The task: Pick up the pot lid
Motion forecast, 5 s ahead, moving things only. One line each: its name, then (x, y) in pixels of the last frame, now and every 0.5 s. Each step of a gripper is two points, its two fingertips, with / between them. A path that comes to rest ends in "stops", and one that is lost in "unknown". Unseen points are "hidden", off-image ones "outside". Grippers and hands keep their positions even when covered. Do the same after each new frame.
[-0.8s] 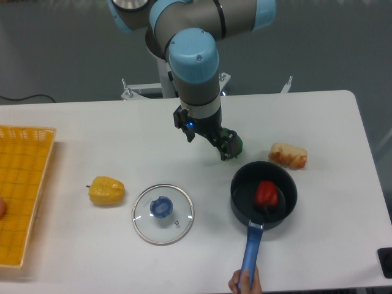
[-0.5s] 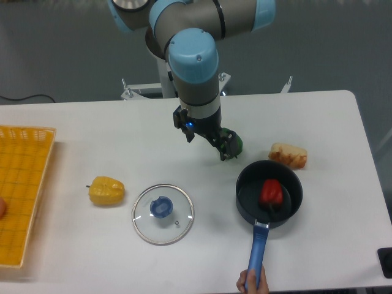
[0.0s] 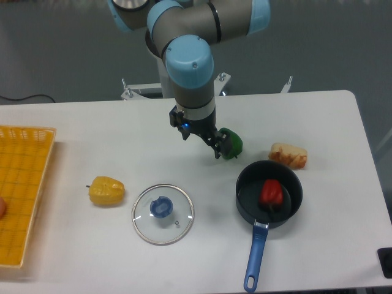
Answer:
gripper: (217, 155)/(187, 138) (212, 154)/(183, 138) (198, 178)/(166, 171) (190, 187)/(157, 185) (195, 197)/(162, 209) (186, 204)/(153, 214) (182, 206)/(150, 215) (179, 206)/(148, 214) (179, 207)/(147, 215) (175, 208)/(147, 214) (170, 210)/(149, 214)

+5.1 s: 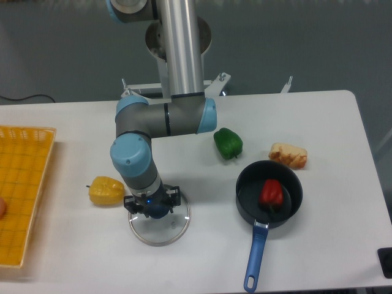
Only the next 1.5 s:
glass pot lid with blue knob: (159, 214) (159, 216) (161, 210) (166, 202)
gripper: (170, 210)/(149, 214) (170, 211)/(150, 215) (172, 207)/(151, 207) (176, 201)/(155, 195)

